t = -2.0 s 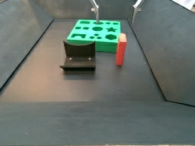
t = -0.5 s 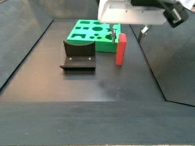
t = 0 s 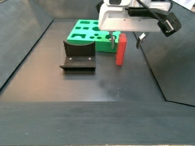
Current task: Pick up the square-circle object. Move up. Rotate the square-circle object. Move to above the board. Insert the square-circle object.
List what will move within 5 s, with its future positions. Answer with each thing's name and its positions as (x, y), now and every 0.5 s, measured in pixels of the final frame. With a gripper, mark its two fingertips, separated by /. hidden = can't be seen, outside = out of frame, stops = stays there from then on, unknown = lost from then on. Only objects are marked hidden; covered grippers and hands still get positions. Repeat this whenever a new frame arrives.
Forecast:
red square-circle peg: (121, 49) (124, 49) (125, 49) (125, 41) (126, 34) (127, 23) (128, 7) (128, 15) (125, 32) (122, 45) (121, 49)
gripper: (114, 48)/(135, 48) (118, 48)/(128, 48) (119, 47)/(129, 48) (119, 47)/(129, 47) (121, 36)/(131, 36) (120, 22)/(131, 22) (121, 2)/(133, 2) (121, 13)/(132, 13) (118, 31)/(129, 31) (116, 44)/(126, 44) (109, 47)/(131, 47)

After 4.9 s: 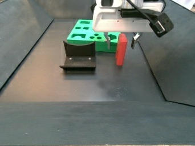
red square-circle peg: (121, 49) (121, 49) (121, 49) (121, 49) (121, 49) (121, 49) (121, 49) (121, 49) (121, 49) (121, 43) (121, 27)
gripper: (109, 48)/(131, 48) (110, 36)/(133, 37) (112, 28)/(136, 29) (112, 26)/(136, 31) (115, 25)/(134, 33) (118, 24)/(131, 34) (121, 24)/(127, 34) (121, 30)/(126, 41) (120, 43)/(123, 54) (119, 41)/(121, 46) (120, 25)/(121, 30)

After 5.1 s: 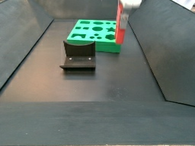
red square-circle peg: (121, 24) (122, 8) hidden hidden hidden hidden hidden hidden (112, 0) (113, 4) (113, 8)
gripper: (120, 22)/(121, 27) (121, 1)/(123, 5) outside outside outside outside outside outside outside (109, 0)/(117, 1) (108, 9)/(115, 9)

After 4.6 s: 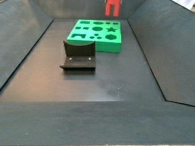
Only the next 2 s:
red square-circle peg: (113, 5) (113, 8) (112, 12) (113, 18) (113, 22)
gripper: (109, 2)/(117, 3) (108, 10)/(115, 10) (108, 12)/(116, 12) (109, 18)/(116, 19) (109, 22)/(116, 22)

